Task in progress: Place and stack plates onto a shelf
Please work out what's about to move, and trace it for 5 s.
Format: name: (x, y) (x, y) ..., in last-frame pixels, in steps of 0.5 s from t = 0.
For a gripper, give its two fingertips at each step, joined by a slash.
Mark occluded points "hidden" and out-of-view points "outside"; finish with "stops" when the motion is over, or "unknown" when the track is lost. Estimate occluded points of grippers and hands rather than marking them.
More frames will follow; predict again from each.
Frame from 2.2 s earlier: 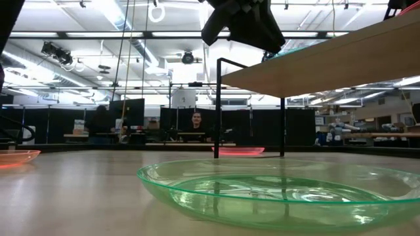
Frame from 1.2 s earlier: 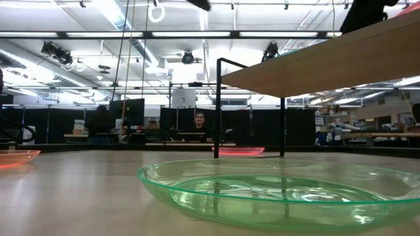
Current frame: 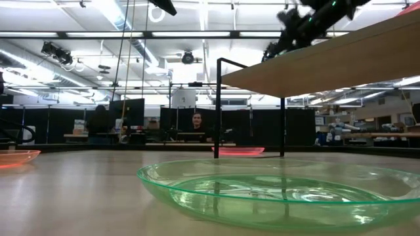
robot's left gripper: (176, 14)/(172, 11) (172, 18)/(168, 14) (161, 31)/(158, 28) (160, 35)/(158, 33) (153, 43)/(150, 40) stops
robot's right gripper: (270, 58)/(275, 63) (262, 98)/(268, 103) (257, 95)/(263, 100) (263, 101)/(271, 105) (265, 118)/(274, 121) (262, 129)/(270, 134) (266, 134)/(274, 139) (255, 147)/(263, 153) (253, 145)/(260, 151) (253, 147)/(260, 152) (255, 148)/(259, 150)

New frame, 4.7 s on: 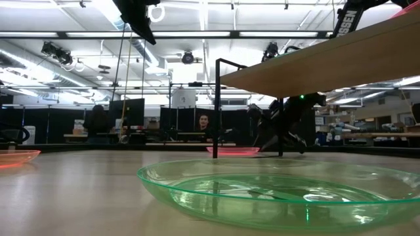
pink translucent plate: (233, 151) (232, 149) (231, 147) (233, 125) (243, 96) (255, 69) (271, 34) (284, 5) hidden hidden (408, 6)
robot's left gripper: (155, 44)/(153, 41) (155, 44)/(153, 41) (154, 45)/(152, 42) (149, 48)/(147, 43) (153, 44)/(151, 38) (172, 60)/(171, 54) (170, 100)/(169, 95) (171, 107)/(169, 101) (174, 101)/(172, 94) stops
robot's right gripper: (254, 147)/(260, 152) (257, 149)/(257, 149) (257, 149)/(257, 149) (258, 125)/(258, 125) (268, 98)/(268, 98) (279, 74)/(279, 74) (289, 46)/(289, 46) (297, 16)/(297, 16) outside outside outside

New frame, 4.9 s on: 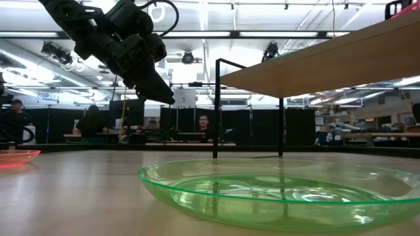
pink translucent plate: (411, 5) (399, 10) (401, 12) (404, 14) (407, 14) stops
robot's left gripper: (174, 102)/(173, 96) (175, 102)/(173, 95) (175, 102)/(173, 95) (175, 102)/(173, 95) (175, 102)/(173, 95) (175, 101)/(174, 94) (173, 83)/(171, 75) (136, 89)/(131, 84) (109, 116)/(102, 114) (105, 122)/(97, 120) (85, 121)/(74, 116)
robot's right gripper: outside outside outside outside outside outside (380, 34)/(376, 45) (346, 31)/(345, 41) (302, 35)/(303, 43) (295, 47)/(296, 53) (302, 66)/(302, 72)

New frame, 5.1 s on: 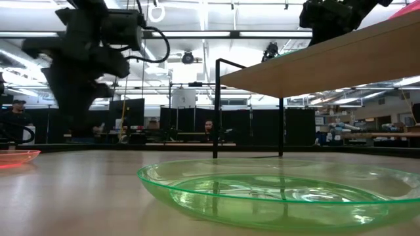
orange translucent plate: (13, 158) (13, 158) (13, 158) (13, 158) (16, 157) (14, 151) (26, 123) (68, 71) (188, 16) (250, 14) (297, 20)
robot's left gripper: (80, 122)/(67, 116) (51, 133)/(32, 129) (39, 143)/(16, 140) (28, 159)/(6, 159) (19, 158)/(14, 158) (12, 151)/(12, 150) (48, 113)/(48, 113) (102, 68)/(102, 67) (175, 31)/(175, 31) (222, 26)/(222, 26) (257, 38)/(257, 37)
robot's right gripper: (301, 66)/(301, 72) (299, 64)/(299, 70) (299, 64)/(299, 70) (299, 64)/(298, 70) (299, 64)/(298, 70) (302, 64)/(301, 70) (302, 68)/(302, 72) (302, 85)/(302, 90) (305, 98)/(306, 102) stops

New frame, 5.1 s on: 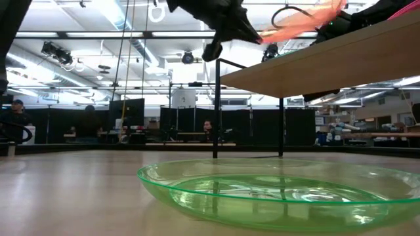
orange translucent plate: (305, 22) (317, 35) (313, 41) (309, 46) (305, 52) (304, 56) stops
robot's left gripper: (261, 41)/(261, 41) (269, 52)/(269, 51) (268, 56)/(270, 53) (267, 58)/(271, 52) (265, 62)/(273, 49) (262, 58)/(270, 46) (262, 36)/(269, 21) (265, 19)/outside (222, 39)/(230, 21) (204, 31)/(211, 11) (202, 63)/(212, 44)

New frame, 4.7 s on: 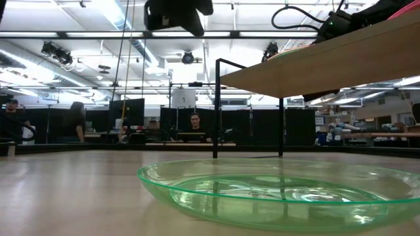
green translucent plate: (287, 193) (287, 193) (287, 193) (287, 193) (270, 193) (227, 191) (157, 178) (160, 139) (162, 100) (165, 60) (202, 48)
robot's left gripper: (201, 35)/(208, 15) (202, 75)/(213, 58) (186, 142)/(196, 137) (185, 172)/(195, 171) (183, 182)/(192, 181) (180, 169)/(180, 169) (154, 152)/(154, 152) (135, 93)/(136, 93) (143, 52)/(143, 52) (151, 46)/(151, 46) (184, 41)/(184, 40)
robot's right gripper: (303, 98)/(304, 102) (305, 99)/(306, 103) (305, 99)/(306, 103) (305, 99)/(306, 103) (305, 100)/(307, 104) (305, 100)/(307, 104) (294, 87)/(296, 90) (282, 69)/(285, 75) (272, 40)/(273, 49) (263, 33)/(263, 43) (248, 44)/(251, 52)

